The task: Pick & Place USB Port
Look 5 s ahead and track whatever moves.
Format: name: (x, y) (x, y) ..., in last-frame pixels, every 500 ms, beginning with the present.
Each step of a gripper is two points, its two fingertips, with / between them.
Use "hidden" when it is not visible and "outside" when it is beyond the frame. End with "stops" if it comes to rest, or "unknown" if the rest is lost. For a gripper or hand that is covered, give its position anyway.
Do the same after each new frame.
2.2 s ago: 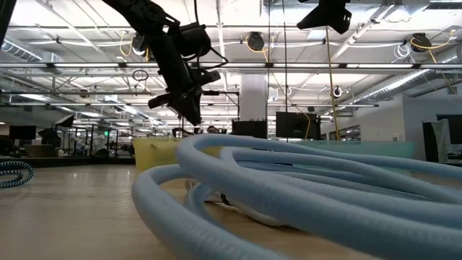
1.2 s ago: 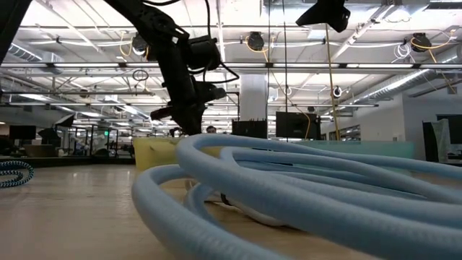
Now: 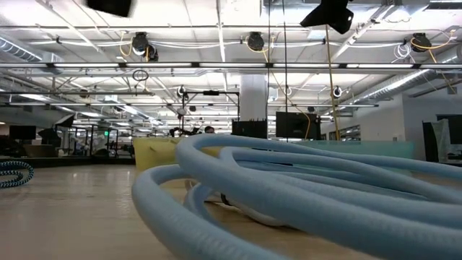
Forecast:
teal and black braided cable: (12, 174) (12, 174) (15, 173) (65, 137) (215, 7) hidden hidden (300, 36) (345, 79) (359, 130) (352, 138)
robot's left gripper: (121, 15)/(121, 15) outside outside (60, 168)/(65, 166) outside outside outside outside outside outside outside
robot's right gripper: outside/(300, 14) outside/(299, 14) outside/(301, 11) outside/(294, 1) outside outside outside (284, 23)/(285, 23) (332, 75)/(332, 75) (352, 129)/(352, 128) (345, 114)/(343, 105)

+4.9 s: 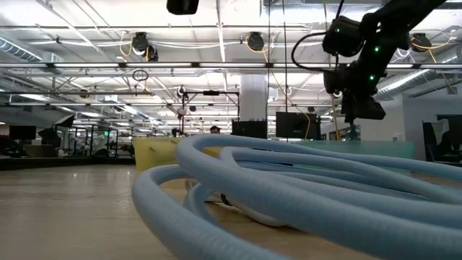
light blue coiled cable: (303, 196) (303, 196) (303, 196) (303, 196) (303, 196) (308, 195) (320, 192) (332, 190) (339, 188) (339, 189) (360, 195)
robot's left gripper: outside outside outside (160, 20)/outside (209, 93)/(214, 72) (249, 180)/(267, 134) (272, 162)/(294, 98) (280, 149)/(303, 79) (275, 172)/(299, 118) (270, 170)/(294, 106) (304, 162)/(317, 134)
robot's right gripper: (346, 120)/(344, 114) (343, 100)/(342, 88) (343, 99)/(345, 88) (328, 49)/(329, 62) outside/(351, 20) outside/(355, 7) outside/(354, 8) outside/(354, 9) outside/(355, 15) outside/(351, 10) outside/(345, 9)

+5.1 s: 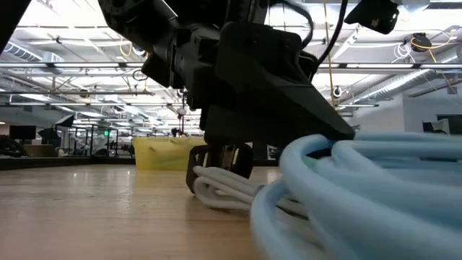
light blue coiled cable: (365, 196) (375, 181) (309, 142) (243, 103) (226, 121) (225, 113) (213, 103) (206, 117) (210, 133) (214, 142) (215, 142)
robot's left gripper: (317, 148)/(321, 140) (329, 96)/(330, 94) (284, 26)/(284, 25) (224, 63)/(224, 63) (200, 93)/(200, 93) (203, 86)/(203, 86) (195, 64)/(195, 63) (187, 75)/(187, 75) (201, 118)/(202, 118) (197, 128)/(199, 127) (192, 128)/(205, 122)
robot's right gripper: outside/(344, 8) outside/(342, 5) outside/(336, 6) outside/(330, 3) outside/(326, 5) outside/(325, 5) outside/(324, 6) stops

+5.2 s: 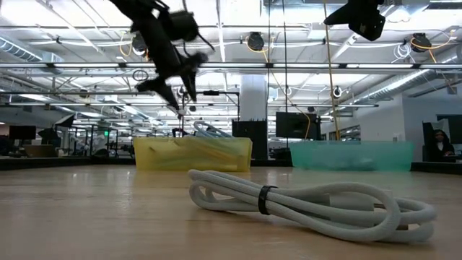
white bundled cable: (313, 207) (313, 207) (313, 207) (313, 207) (315, 201) (326, 170) (326, 119) (331, 94) (352, 136) (353, 151) (354, 157)
robot's left gripper: (180, 111)/(196, 103) (156, 31)/(167, 9) (104, 47)/(116, 26) (45, 31)/outside outside outside outside (61, 9)/outside (92, 39)/outside (113, 42)/outside (163, 46)/(183, 16)
robot's right gripper: outside/(323, 9) (337, 14)/(330, 50) outside/(311, 19) outside/(313, 43) (236, 9)/(244, 74) (281, 145)/(279, 161) (310, 75)/(310, 74) (340, 91)/(341, 90) (364, 140)/(364, 140) (357, 138)/(355, 134) (315, 69)/(317, 75)

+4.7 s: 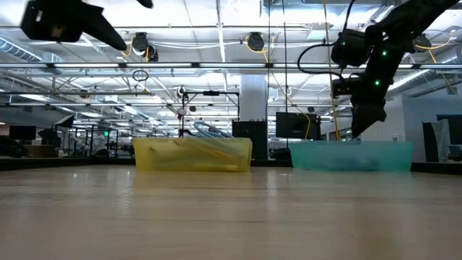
light blue coiled cable: (216, 142) (216, 142) (216, 142) (216, 142) (220, 142) (224, 142) (226, 143) (229, 143) stops
yellow plastic bin: (193, 154) (193, 154) (193, 154) (193, 154) (200, 154) (203, 154) (205, 154) (210, 154) stops
robot's left gripper: (125, 48)/(148, 7) (184, 19)/outside outside (196, 125)/(196, 125) (197, 159)/(197, 159) (217, 149)/(217, 149) (216, 161)/(216, 161) (232, 157)/(232, 157) (238, 156)/(238, 156) (251, 88)/(251, 88) (156, 98)/(156, 98)
robot's right gripper: (354, 134)/(354, 129) outside outside outside outside outside outside outside outside stops

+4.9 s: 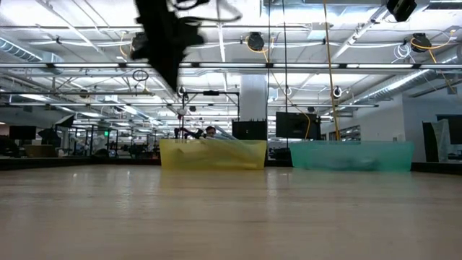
light blue coiled cable: (231, 143) (231, 143) (231, 143) (251, 143) (271, 143) stops
yellow plastic bin: (213, 154) (213, 154) (213, 154) (235, 155) (255, 155) stops
robot's left gripper: (184, 90)/(184, 90) (143, 147)/(143, 147) (165, 141)/(165, 141) (186, 147)/(186, 147) (209, 146)/(209, 146) (194, 126)/(194, 126) (208, 3)/(208, 3) (137, 25)/(137, 25) (131, 68)/(131, 68) (110, 120)/(110, 120) (108, 125)/(108, 124)
robot's right gripper: outside outside outside outside outside outside outside (341, 46)/(341, 46) (386, 31)/(386, 31) (373, 38)/(373, 38) (355, 52)/(355, 52)

